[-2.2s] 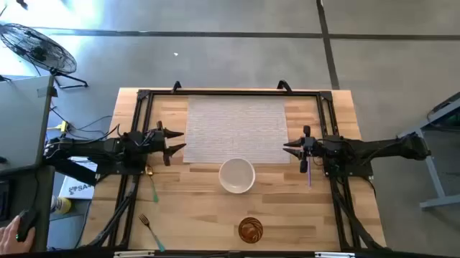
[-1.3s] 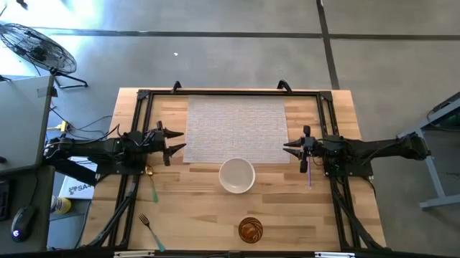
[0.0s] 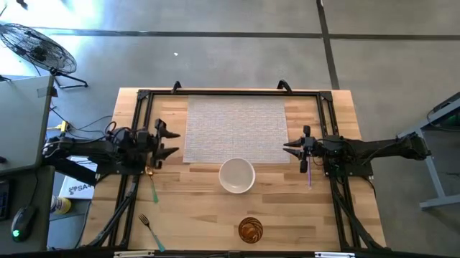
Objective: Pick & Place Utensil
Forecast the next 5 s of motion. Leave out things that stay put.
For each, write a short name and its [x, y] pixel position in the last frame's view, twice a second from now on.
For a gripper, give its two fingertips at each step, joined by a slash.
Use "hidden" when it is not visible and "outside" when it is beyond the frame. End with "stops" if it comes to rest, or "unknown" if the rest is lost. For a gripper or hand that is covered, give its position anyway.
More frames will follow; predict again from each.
white bowl: [236, 176] [236, 176] [236, 176] [236, 176] [236, 176] [236, 176] [236, 176] [236, 176] [236, 172] [236, 150] [236, 125]
robot's left gripper: [181, 138]/[180, 150] [197, 143]/[195, 154] [220, 158]/[216, 168] [229, 183]/[224, 194] [235, 185]/[232, 195] [237, 186]/[235, 197] [237, 189]/[235, 194] [236, 192]/[236, 192] [234, 190]/[234, 190] [238, 162]/[238, 162] [240, 134]/[240, 134]

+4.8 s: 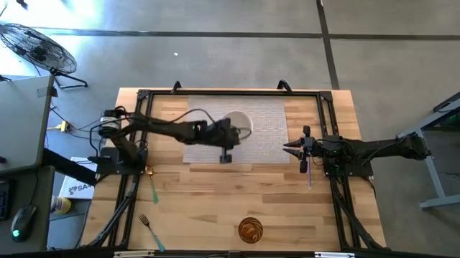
robot's left gripper: [240, 141]/[240, 141] [241, 134]/[241, 134] [241, 133]/[241, 134] [243, 131]/[243, 132] [242, 132]/[242, 137] [240, 156]/[238, 163] [224, 195]/[221, 202] [209, 202]/[209, 209] [210, 200]/[210, 207] [213, 197]/[213, 204] [214, 192]/[215, 199]
robot's right gripper: [283, 149]/[284, 145] [283, 149]/[283, 146] [283, 149]/[283, 146] [283, 149]/[283, 145] [283, 149]/[283, 145] [283, 149]/[283, 146] [283, 149]/[283, 145] [285, 141]/[285, 138] [284, 168]/[283, 165] [279, 195]/[278, 191] [268, 222]/[267, 218]

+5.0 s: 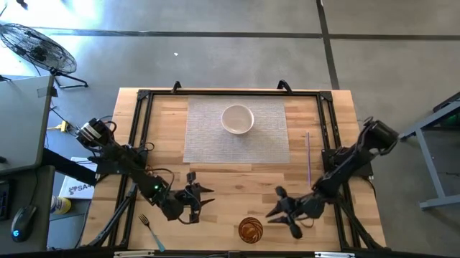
amber glass cup: [250, 230] [250, 230] [250, 230] [248, 229] [245, 227] [242, 226] [242, 226] [241, 226] [236, 227] stops
robot's left gripper: [214, 192]/[215, 199] [220, 195]/[220, 202] [221, 203]/[220, 209] [227, 215]/[226, 222] [226, 217]/[224, 223] [225, 216]/[223, 223] [225, 218]/[223, 224] [225, 218]/[223, 225] [226, 218]/[224, 224] [226, 216]/[225, 223] [227, 214]/[225, 221]
robot's right gripper: [268, 222]/[267, 218] [265, 233]/[263, 226] [264, 234]/[260, 220] [260, 231]/[256, 216] [255, 225]/[252, 210] [257, 232]/[255, 216] [257, 239]/[255, 221] [251, 238]/[249, 217] [241, 242]/[238, 220] [238, 238]/[235, 217] [235, 238]/[232, 217]

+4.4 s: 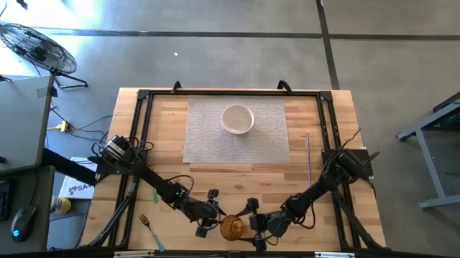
amber glass cup: [232, 227] [233, 226] [234, 225] [235, 219] [242, 195] [263, 141] [277, 109] [286, 91] [282, 94] [278, 96] [278, 97]
robot's left gripper: [226, 216]/[224, 223] [227, 215]/[225, 222] [226, 213]/[225, 219] [224, 211]/[223, 217] [219, 208]/[218, 215] stops
robot's right gripper: [238, 238]/[235, 217] [237, 238]/[233, 217] [233, 240]/[228, 218] [230, 235]/[227, 214] [234, 207]/[238, 187] [255, 140]/[270, 127] [272, 100]/[290, 97] [275, 92]/[291, 89] [270, 96]/[285, 94] [267, 97]/[282, 94] [268, 102]/[283, 98]

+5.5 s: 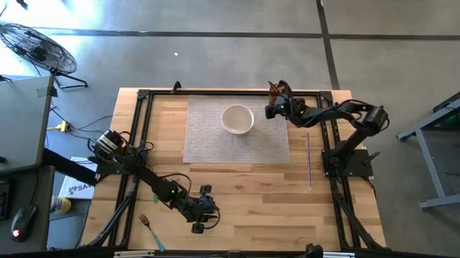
purple straw: [309, 161] [309, 161] [309, 161] [309, 161] [309, 161] [309, 161] [310, 161] [297, 137] [280, 97] [288, 79] [283, 83]
robot's right gripper: [270, 104]/[285, 101] [275, 120]/[290, 115] [296, 141]/[310, 136] [305, 142]/[316, 141] [306, 142]/[311, 142] [307, 142]/[310, 142] [308, 141]/[308, 141] [295, 120]/[295, 120] [285, 82]/[285, 82] [298, 64]/[298, 64] [288, 72]/[288, 72]

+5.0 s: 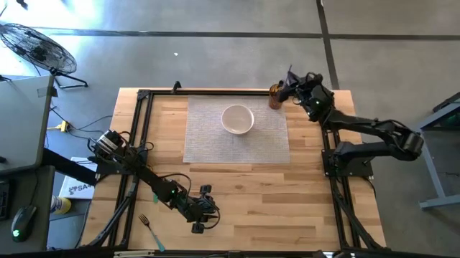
purple straw: [283, 83] [280, 87] [269, 87] stops
robot's left gripper: [219, 211]/[218, 217] [219, 210]/[218, 217] [219, 211]/[218, 217] [220, 209]/[220, 216] [199, 214]/[200, 220] [172, 204]/[176, 208] [157, 186]/[163, 188] [152, 181]/[158, 181] [152, 181]/[158, 181] [158, 181]/[158, 181] [164, 180]/[164, 180]
robot's right gripper: [288, 72]/[288, 72] [279, 76]/[284, 73] [277, 83]/[286, 77] [261, 145]/[264, 134] [267, 170]/[267, 158] stops

